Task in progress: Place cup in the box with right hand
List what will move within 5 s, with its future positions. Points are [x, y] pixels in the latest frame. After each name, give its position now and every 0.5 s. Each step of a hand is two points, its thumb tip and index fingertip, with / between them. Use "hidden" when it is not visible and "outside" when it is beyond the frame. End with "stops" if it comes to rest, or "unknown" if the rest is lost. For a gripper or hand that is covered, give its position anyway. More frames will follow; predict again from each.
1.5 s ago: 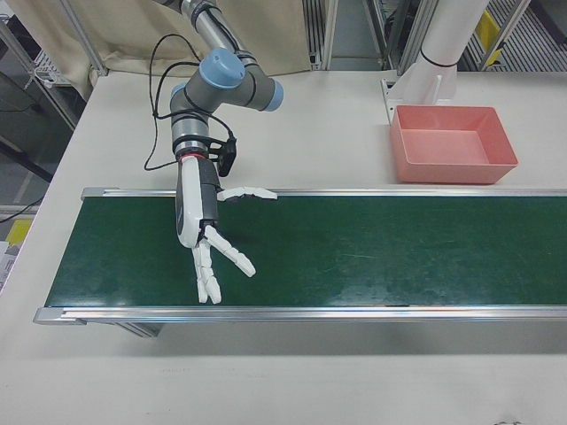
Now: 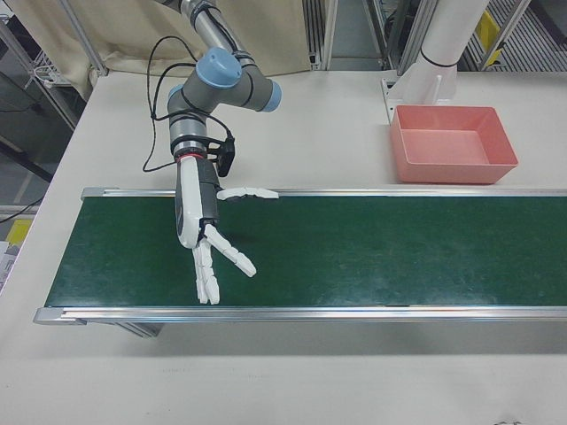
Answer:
blue plastic cup: hidden hidden hidden hidden [510, 232] [477, 232] [421, 232] [370, 231] [319, 229] [276, 224] [276, 200]
white five-fingered robot hand: [278, 196]/[255, 274] [277, 192]/[256, 272] [276, 188]/[257, 271] [277, 188]/[258, 272] [279, 189]/[260, 274] [281, 189]/[263, 274] [283, 189]/[266, 274] [291, 197]/[277, 270] [298, 205]/[288, 266] [302, 208]/[298, 257] [286, 186]/[302, 223]

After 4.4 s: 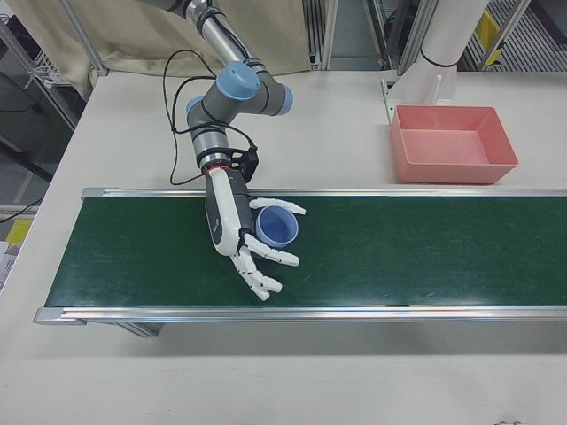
blue plastic cup: [276, 228] [276, 204] [356, 155] [430, 112] [473, 86] [458, 102] [442, 117] [431, 129] stops
white five-fingered robot hand: [305, 212]/[298, 262] [289, 190]/[301, 229] [366, 141]/[388, 168] [438, 98]/[466, 117] [480, 70]/[510, 83] [484, 66]/[512, 86] [487, 62]/[514, 88] [468, 75]/[488, 114] [380, 139]/[382, 208] [318, 160]/[297, 249] [273, 172]/[235, 274]

